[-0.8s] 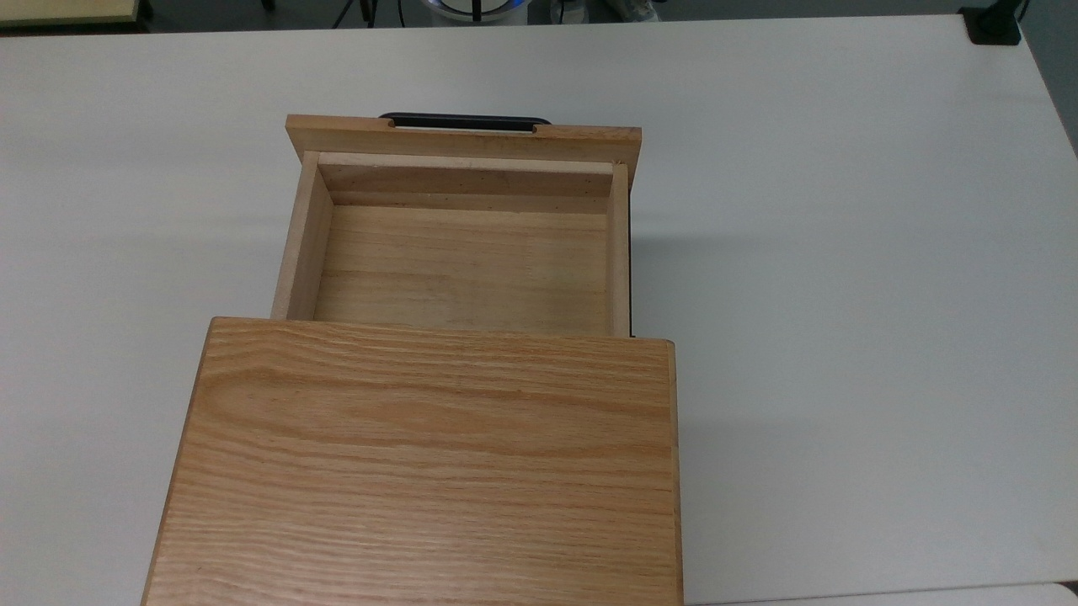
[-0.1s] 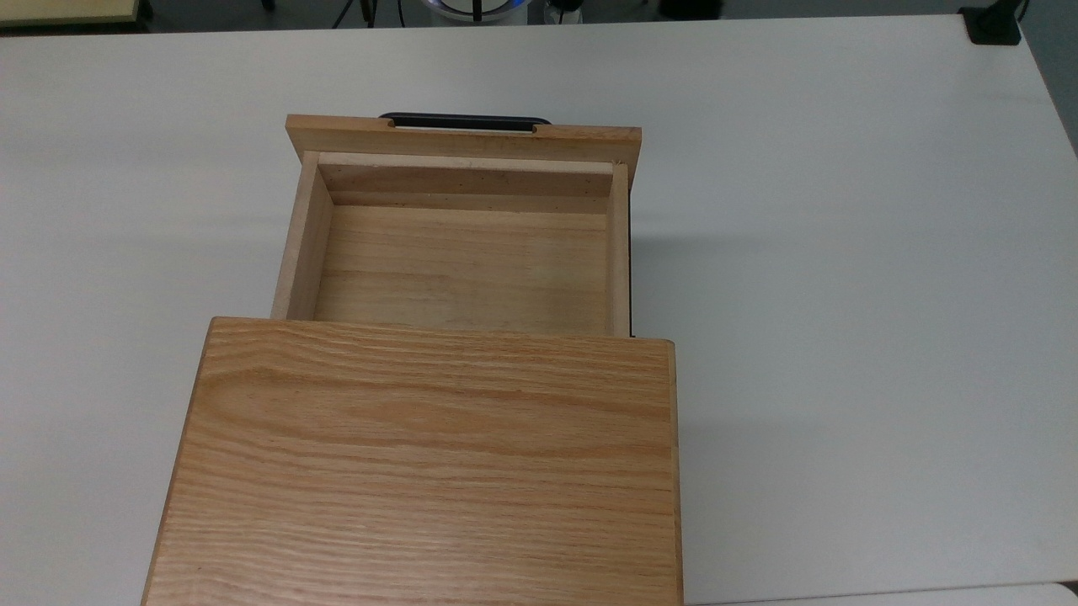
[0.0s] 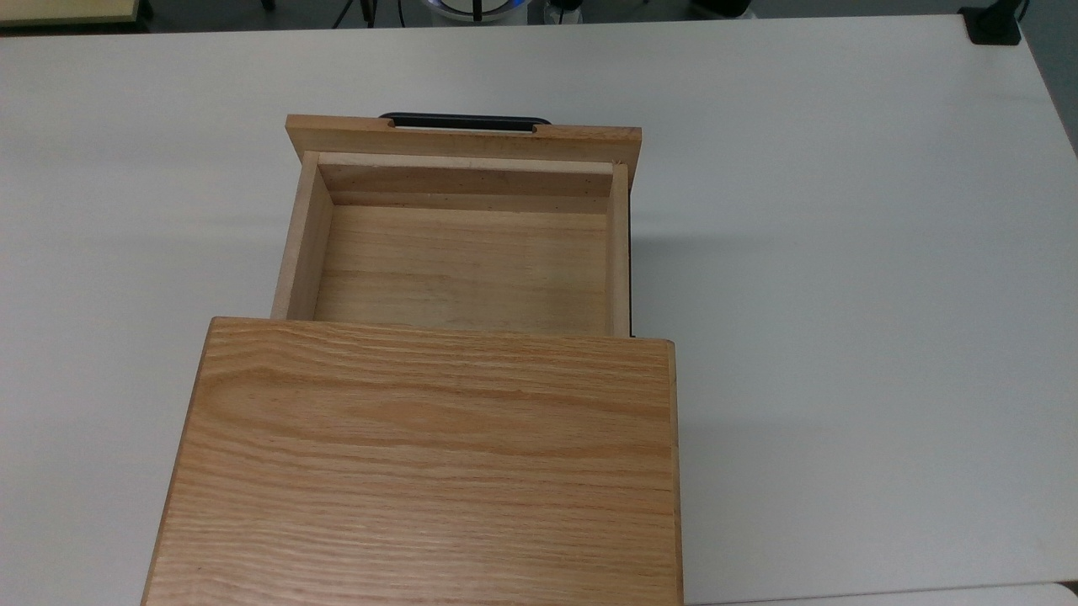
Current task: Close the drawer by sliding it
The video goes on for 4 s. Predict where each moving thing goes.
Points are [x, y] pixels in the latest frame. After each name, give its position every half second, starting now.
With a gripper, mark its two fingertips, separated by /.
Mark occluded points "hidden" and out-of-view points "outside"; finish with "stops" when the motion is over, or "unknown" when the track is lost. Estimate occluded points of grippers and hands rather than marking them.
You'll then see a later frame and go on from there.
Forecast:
wooden drawer with black handle: [458, 256] [458, 256] [458, 256] [451, 318] [438, 421] [433, 472] stops
gripper: [376, 16]/[475, 16] [380, 36]/[474, 18] [436, 91]/[469, 87] [463, 176]/[467, 176] [408, 300]/[412, 301] [391, 300]/[395, 302] [389, 86]/[430, 100] outside [398, 18]/[495, 25]

